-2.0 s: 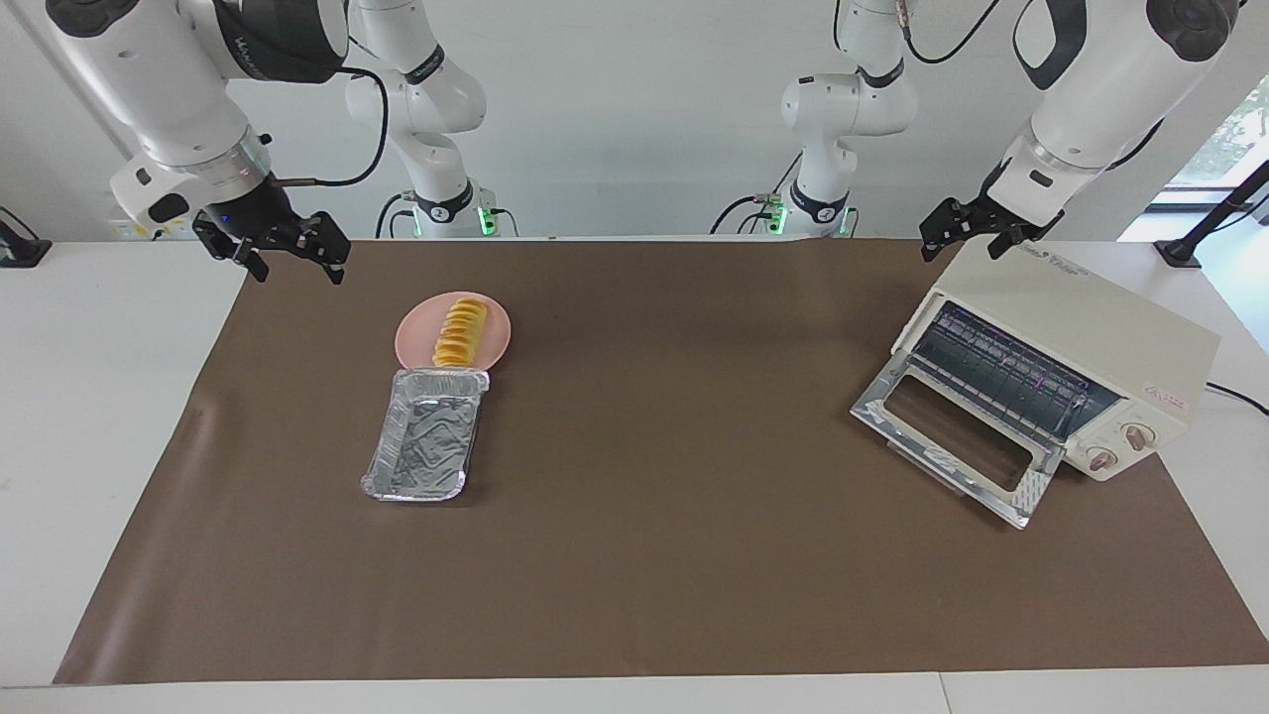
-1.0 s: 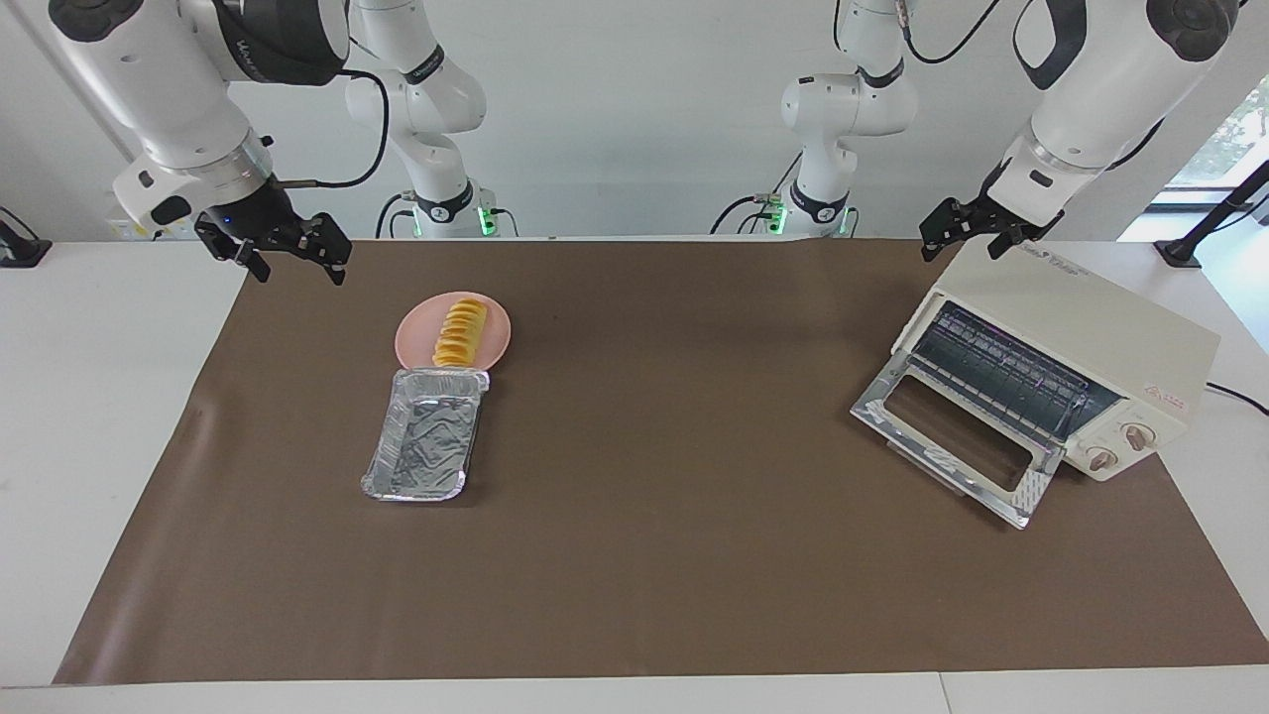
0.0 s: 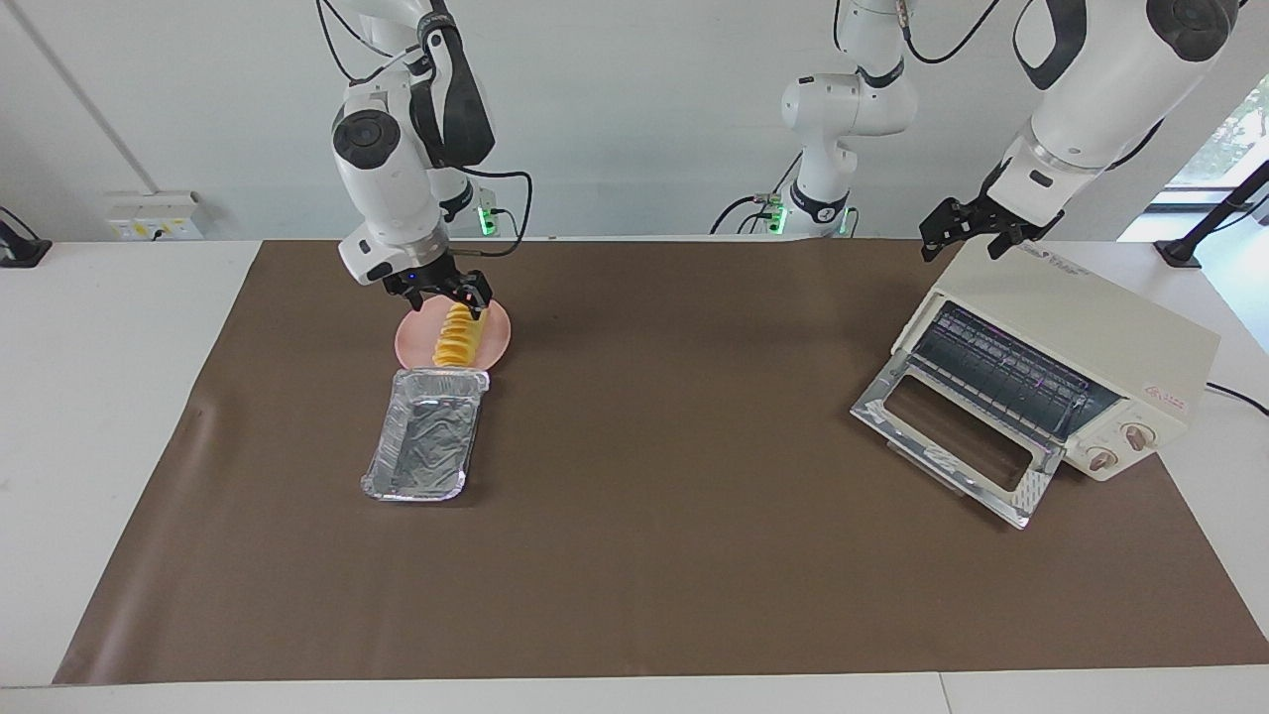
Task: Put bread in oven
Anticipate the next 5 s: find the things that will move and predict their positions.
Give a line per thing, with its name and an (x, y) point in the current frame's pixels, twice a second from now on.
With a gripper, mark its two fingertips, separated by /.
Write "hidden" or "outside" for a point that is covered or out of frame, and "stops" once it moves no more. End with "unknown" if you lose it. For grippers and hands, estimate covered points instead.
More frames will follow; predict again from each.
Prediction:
yellow bread loaf: (460, 333) (460, 333) (465, 333) (474, 332) (444, 318) (403, 392) (421, 417) (439, 432) (449, 438) stops
robot's right gripper: (430, 313)/(481, 321) (440, 331)/(488, 337) (450, 339)/(479, 344) (470, 340)/(475, 341) (436, 320)/(440, 320) (398, 399)/(402, 399) (421, 427)/(425, 427) (428, 438)/(432, 438) (434, 441)/(452, 441) (368, 436)/(422, 437) (361, 429)/(413, 432)

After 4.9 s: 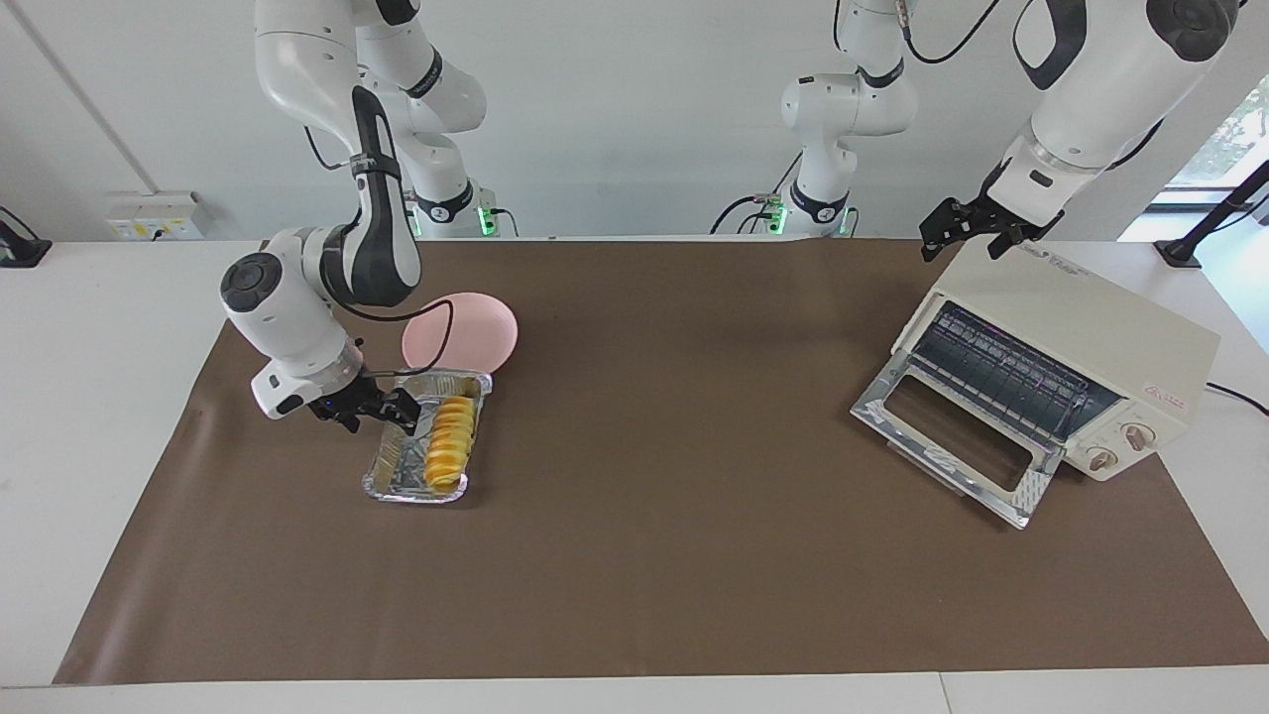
yellow bread loaf: (450, 442) (450, 442) (442, 445) (485, 446) (636, 443) (690, 452) stops
aluminum foil tray: (428, 436) (428, 436) (422, 438) (464, 438) (618, 435) (673, 445) stops
robot's left gripper: (931, 256)/(993, 253) (931, 256)/(993, 253) (931, 256)/(993, 253) (931, 256)/(993, 253) (931, 256)/(993, 253) (931, 256)/(993, 253) (931, 256)/(993, 253) (931, 256)/(993, 253) (910, 274)/(975, 273) (758, 365)/(826, 372) (637, 395)/(697, 404)
robot's right gripper: (358, 429)/(410, 431) (377, 430)/(406, 432) (388, 433)/(389, 433) (424, 430)/(425, 430) (579, 429)/(580, 429) (640, 441)/(641, 441) (609, 439)/(645, 441) (484, 399)/(545, 399) (317, 326)/(383, 326) (278, 293)/(347, 294) (281, 285)/(350, 286)

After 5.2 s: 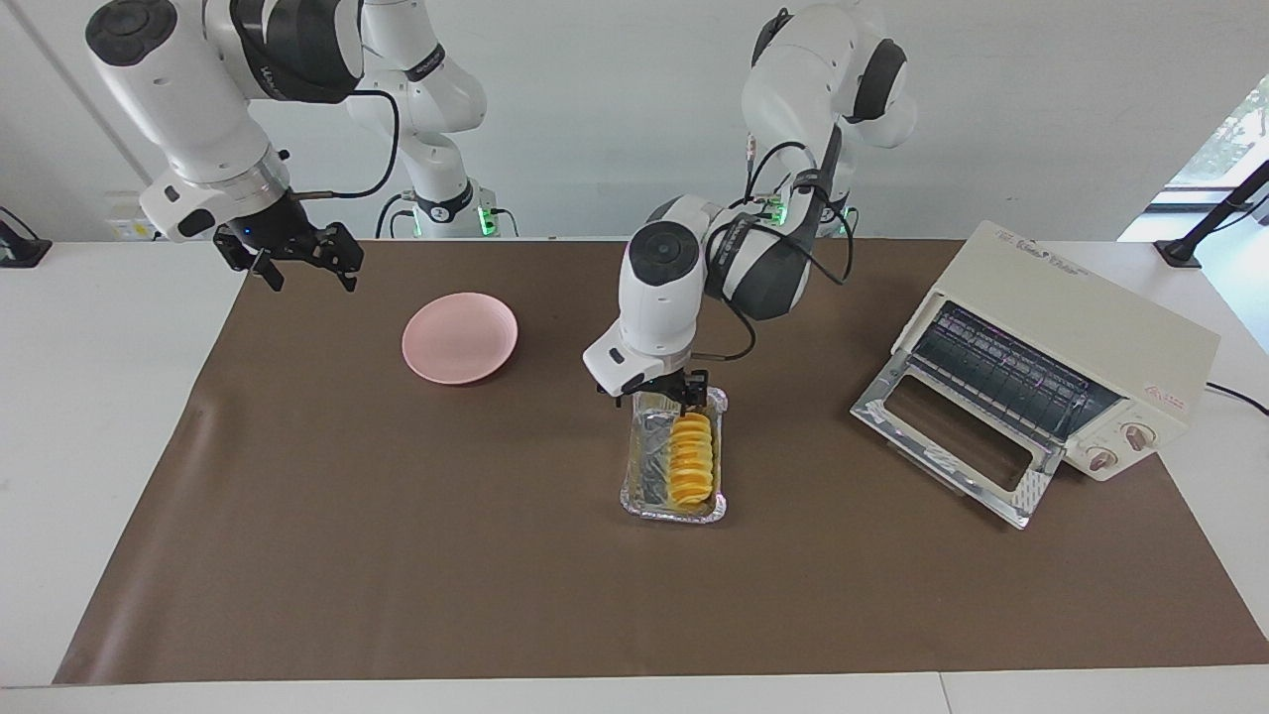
yellow bread loaf: (690, 458) (690, 458) (689, 458) (694, 460) (734, 451) (828, 434) (949, 418) (995, 403) (1006, 394) (1012, 378) (1017, 363)
aluminum foil tray: (674, 452) (674, 452) (673, 452) (680, 453) (726, 446) (824, 432) (943, 420) (993, 407) (1004, 398) (1010, 385) (1015, 371)
robot's left gripper: (619, 406)/(677, 414) (604, 424)/(658, 429) (618, 431)/(637, 432) (633, 432)/(634, 432) (673, 428)/(674, 428) (774, 419)/(775, 419) (883, 426)/(884, 425) (950, 427)/(951, 426) (966, 419)/(967, 418) (975, 405)/(976, 404) (979, 385)/(979, 384)

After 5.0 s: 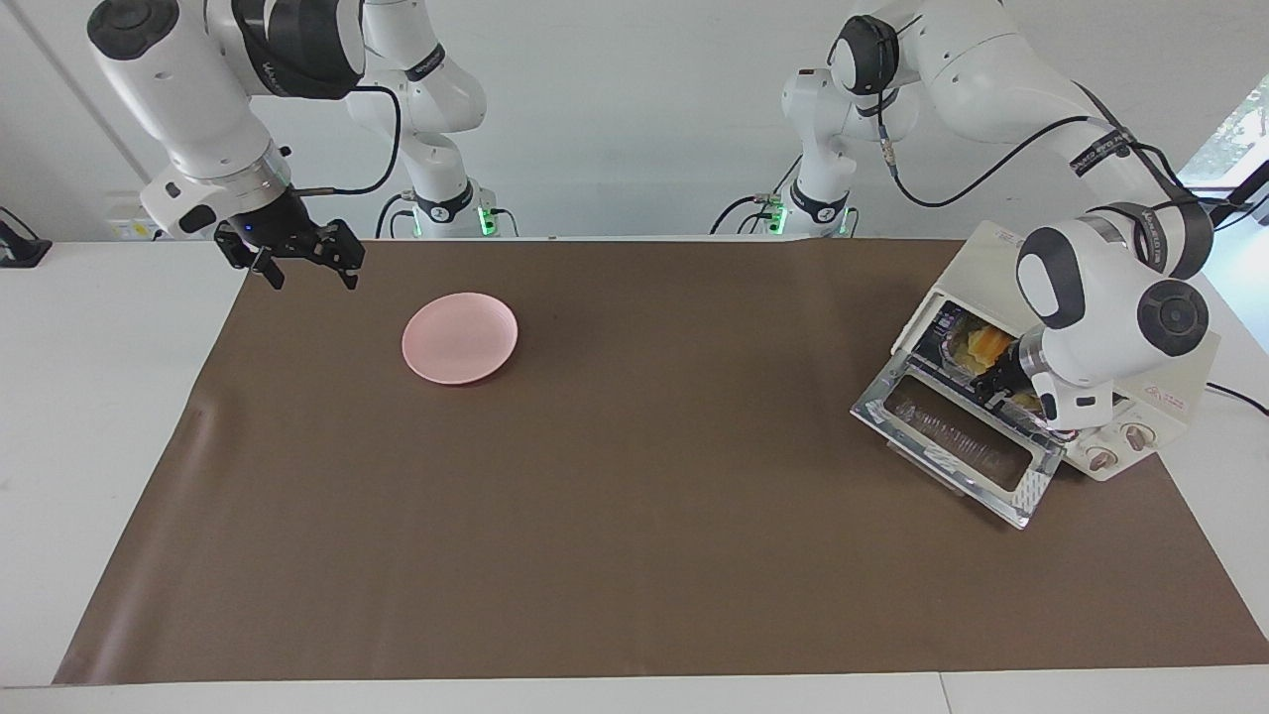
robot's left gripper: (979, 387)/(979, 386) (977, 386)/(986, 374) (978, 411)/(1015, 371) (1012, 364)/(1065, 338) (1006, 273)/(1066, 264) (984, 225)/(1052, 224) (980, 227)/(1049, 230) (969, 236)/(1040, 241) (931, 264)/(998, 271) (925, 267)/(993, 273) (927, 275)/(996, 279)

